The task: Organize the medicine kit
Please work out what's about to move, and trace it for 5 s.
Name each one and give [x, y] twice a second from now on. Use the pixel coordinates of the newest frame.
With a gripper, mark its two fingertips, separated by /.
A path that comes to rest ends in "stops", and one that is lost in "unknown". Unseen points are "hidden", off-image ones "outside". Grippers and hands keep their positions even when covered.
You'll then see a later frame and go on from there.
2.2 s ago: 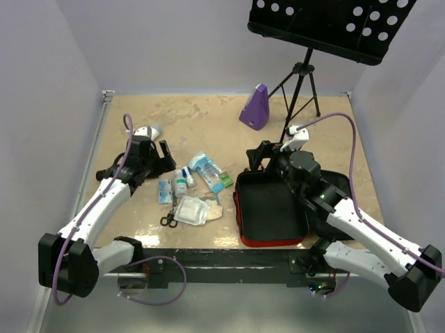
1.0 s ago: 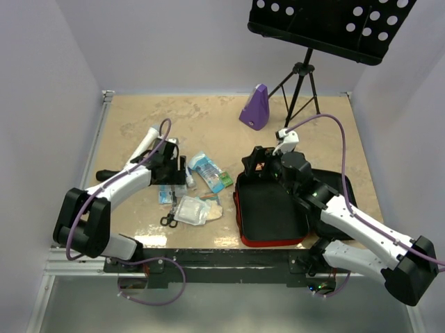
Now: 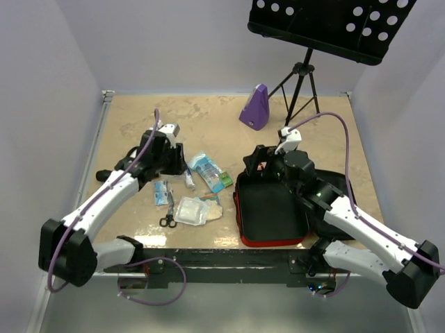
white bottle with green label: hidden [238, 174] [263, 180] [274, 182] [278, 184] stops
amber bottle with orange cap: [257, 167] [257, 167] hidden hidden hidden hidden [248, 166] stops
robot's left gripper: [178, 166]/[187, 167] [235, 172]/[241, 180] [261, 176]/[264, 185] [273, 184]/[275, 194] [281, 178]/[283, 189] [276, 171]/[280, 186] [211, 137]/[232, 151] [154, 167]/[178, 163] [164, 180]/[184, 175] [176, 177]/[196, 173] [176, 172]/[196, 168]
robot's right gripper: [244, 158]/[267, 155] [258, 146]/[282, 144] [274, 151]/[296, 150] [282, 153]/[303, 155] [283, 155]/[304, 156] [283, 155]/[304, 156] [282, 154]/[304, 155] [269, 156]/[291, 157] [265, 157]/[287, 157] [263, 157]/[285, 158] [242, 169]/[263, 169]

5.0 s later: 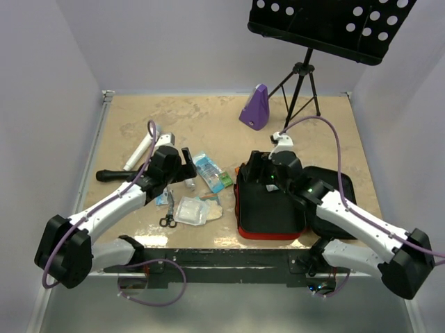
amber bottle with orange cap: [248, 166] [248, 166] [248, 166] [248, 166] [248, 166] [248, 166] [245, 165] [228, 161] [220, 141] [218, 155] [220, 165]
robot's left gripper: [176, 172]/[196, 168] [180, 173]/[200, 169] [193, 168]/[213, 167] [210, 161]/[229, 161] [222, 160]/[240, 166] [243, 152]/[260, 162] [239, 157]/[252, 167] [228, 160]/[237, 165] [218, 140]/[226, 144] [219, 161]/[223, 167] [222, 163]/[226, 170]
robot's right gripper: [242, 169]/[263, 169] [230, 194]/[246, 192] [236, 193]/[246, 193] [240, 198]/[256, 200] [236, 182]/[256, 185] [242, 174]/[262, 177] [246, 173]/[267, 175] [248, 171]/[269, 174] [234, 163]/[254, 165] [219, 153]/[236, 154] [211, 152]/[225, 152]

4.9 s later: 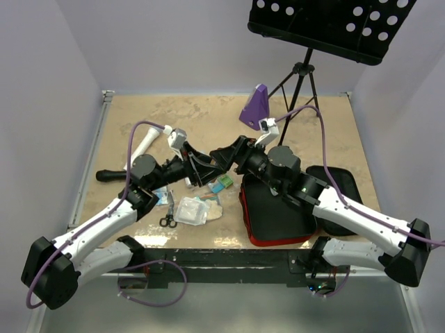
amber bottle with orange cap: [218, 163] [229, 172] [245, 167] hidden [263, 195] [265, 200] [265, 201] [262, 202] [257, 202] [264, 207] [267, 207]
robot's left gripper: [222, 163]/[226, 170] [219, 162]/[227, 173] [193, 162]/[210, 167] [190, 170]/[207, 171] [192, 174]/[209, 174] [195, 175]/[211, 176] [196, 174]/[212, 175] [197, 173]/[213, 174] [194, 173]/[210, 174] [195, 175]/[212, 176] [197, 176]/[214, 177]
robot's right gripper: [211, 152]/[226, 153] [220, 156]/[230, 155] [251, 159]/[264, 159] [255, 166]/[267, 164] [253, 182]/[264, 178] [255, 189]/[272, 184] [249, 189]/[270, 187] [246, 196]/[267, 195] [249, 197]/[261, 196] [258, 202]/[269, 201] [258, 202]/[272, 199]

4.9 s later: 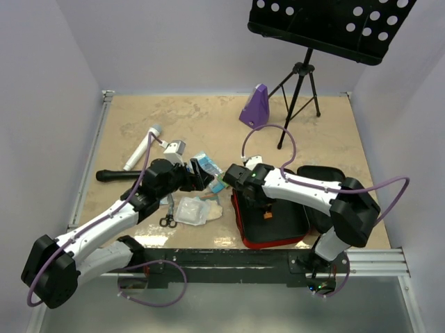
red and black medicine case: [292, 206] [292, 206] [292, 206] [292, 206] [292, 206] [299, 206] [299, 206] [281, 199] [269, 193] stops
white bottle with green label: hidden hidden [275, 187] [275, 187] [275, 187] [278, 187] [279, 187] [257, 182] [245, 177] stops
amber bottle with orange cap: [266, 207] [268, 206] [267, 205] [268, 205] [269, 205] [277, 205] [275, 205] [256, 202] [244, 198] stops
long blue and clear packet: [207, 172] [207, 172] hidden [207, 172] [207, 172] [207, 172] [207, 172] [205, 169] [201, 165] stops
small green box: [226, 180] [226, 180] [226, 180] hidden hidden hidden hidden hidden hidden hidden [213, 169]
cream latex gloves: [212, 211] [212, 211] [212, 211] [212, 211] [212, 211] [212, 211] [212, 211] [208, 214] [203, 216] stops
robot's left gripper: [197, 176]/[213, 177] [199, 175]/[216, 177] [231, 182]/[244, 197] [251, 201]/[257, 209] [262, 209]/[262, 209] [274, 208]/[274, 208] [257, 201]/[257, 201] [236, 185]/[236, 185] [218, 182]/[218, 182] [226, 187]/[241, 198] [228, 183]/[240, 201]
robot's right gripper: [258, 201]/[271, 199] [253, 199]/[276, 196] [252, 158]/[273, 164] [256, 170]/[275, 174] [260, 169]/[278, 174] [261, 169]/[279, 174] [262, 170]/[281, 175] [254, 176]/[275, 180] [250, 177]/[270, 181] [250, 178]/[271, 182] [260, 173]/[279, 177]

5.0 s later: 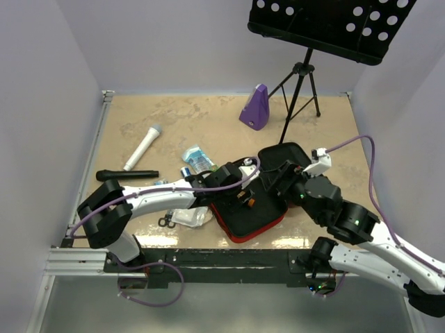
amber bottle with orange cap: [243, 197] [245, 198] hidden [242, 189] [245, 188] [249, 186] stops
robot's left gripper: [228, 183]/[240, 201] [234, 184]/[244, 203] [234, 175]/[246, 192] [235, 169]/[250, 181] [224, 191]/[236, 196] [231, 196]/[239, 199] [239, 191]/[249, 193] [229, 183]/[246, 185] [177, 166]/[197, 163] [175, 180]/[192, 178] [183, 179]/[188, 179]

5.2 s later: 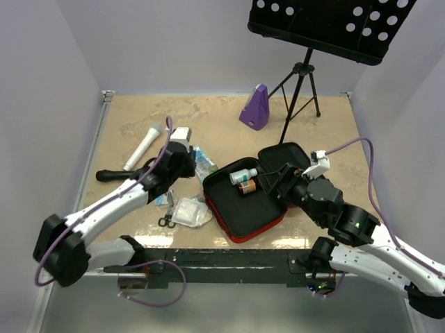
small white and blue tube: hidden [247, 187] [254, 200] hidden [248, 191] stops
white gauze packet: [188, 212] [188, 212] [188, 212] [188, 212] [188, 212] [188, 212] [188, 212] [189, 211] [189, 208] [194, 201] [216, 180]
robot's left gripper: [191, 164]/[196, 165] [250, 189]/[253, 193] [251, 199]/[254, 203] [247, 190]/[252, 195] [245, 174]/[256, 184] [167, 165]/[187, 165] [174, 199]/[192, 199] [186, 205]/[195, 206] [188, 208]/[193, 209] [189, 191]/[189, 191] [223, 180]/[223, 180]
robot's right gripper: [258, 176]/[276, 179] [256, 175]/[275, 179] [267, 174]/[285, 179] [268, 175]/[285, 179] [267, 174]/[285, 179] [261, 173]/[279, 177] [256, 177]/[274, 180] [253, 178]/[271, 181] stops

